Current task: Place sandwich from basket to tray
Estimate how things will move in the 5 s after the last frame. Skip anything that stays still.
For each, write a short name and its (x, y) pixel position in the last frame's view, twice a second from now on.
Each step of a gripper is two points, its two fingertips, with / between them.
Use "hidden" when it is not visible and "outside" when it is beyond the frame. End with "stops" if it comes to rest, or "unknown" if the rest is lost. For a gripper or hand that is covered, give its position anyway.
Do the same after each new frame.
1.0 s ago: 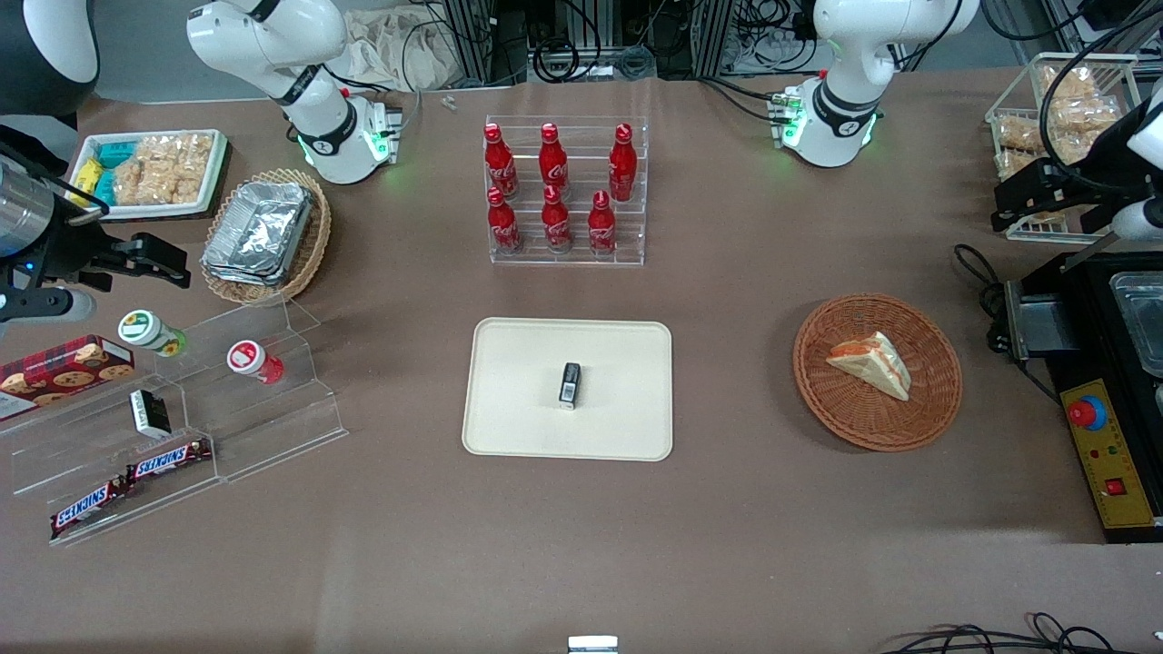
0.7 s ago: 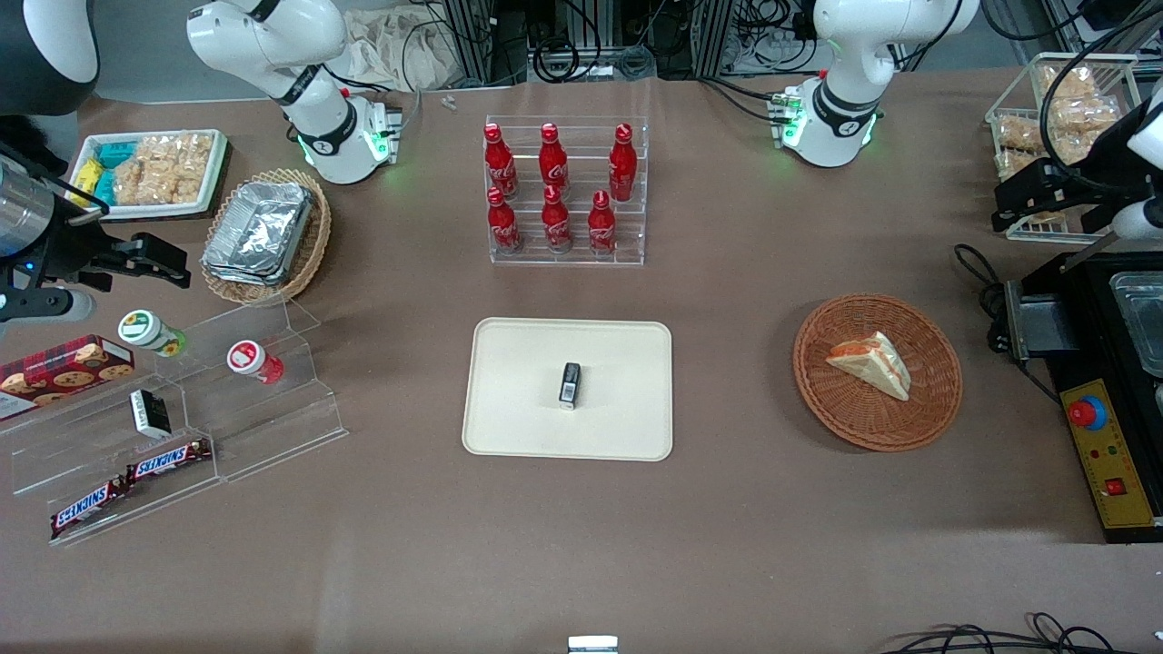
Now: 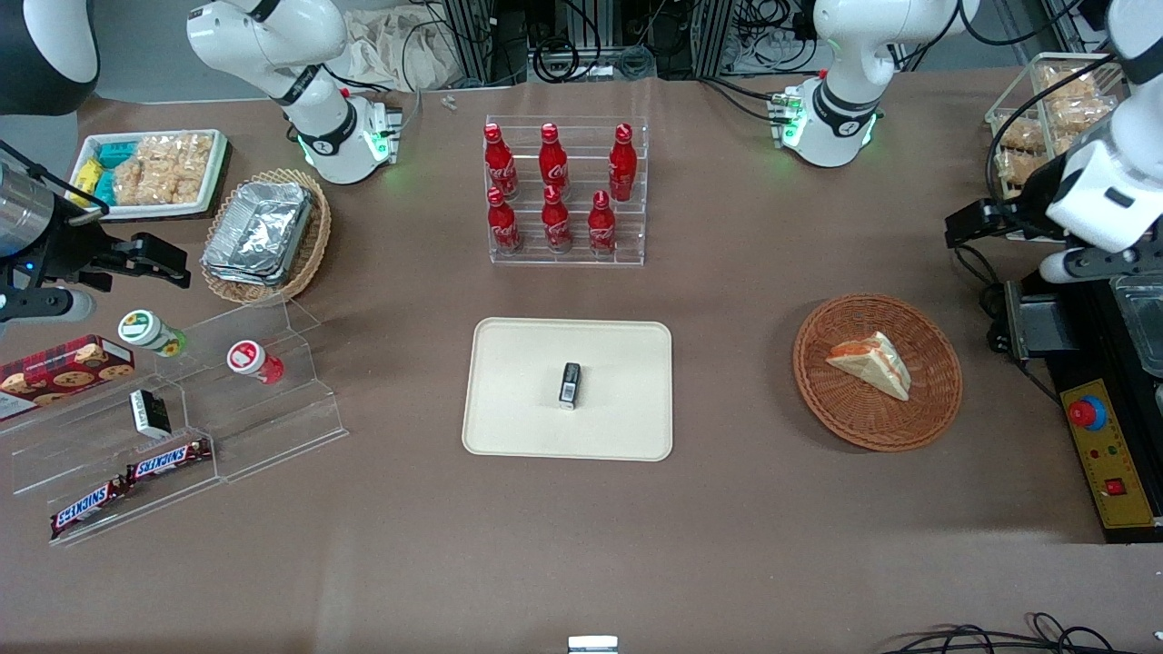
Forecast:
triangular sandwich: (874, 363) (874, 363) (874, 363) (874, 363) (874, 363) (875, 363) (896, 358) (876, 352) (803, 352) (734, 357) (688, 364)
gripper: (952, 251)/(1021, 242) (918, 300)/(973, 284) (904, 343)/(939, 310) (872, 370)/(896, 331) (862, 377)/(884, 339) (868, 371)/(875, 358) (891, 358)/(896, 349) (873, 349)/(880, 342) (796, 341)/(805, 337) (726, 330)/(736, 329) (677, 341)/(687, 341)

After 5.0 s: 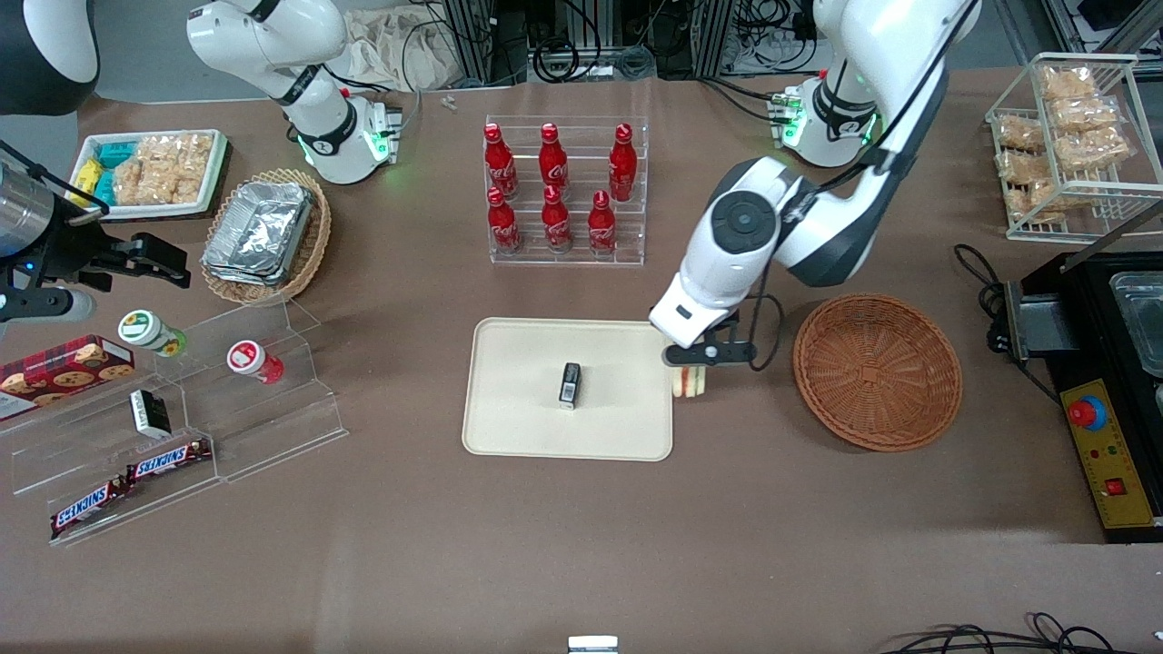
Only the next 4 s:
triangular sandwich: (689, 363) (668, 375) (654, 385) stops
gripper: (680, 340)/(690, 340) (653, 354)/(662, 354) (647, 373)/(656, 374) (637, 382)/(658, 383) (623, 390)/(677, 388) (657, 388)/(720, 379) (778, 343)/(847, 330) (863, 305)/(938, 296) (967, 259)/(1045, 260)

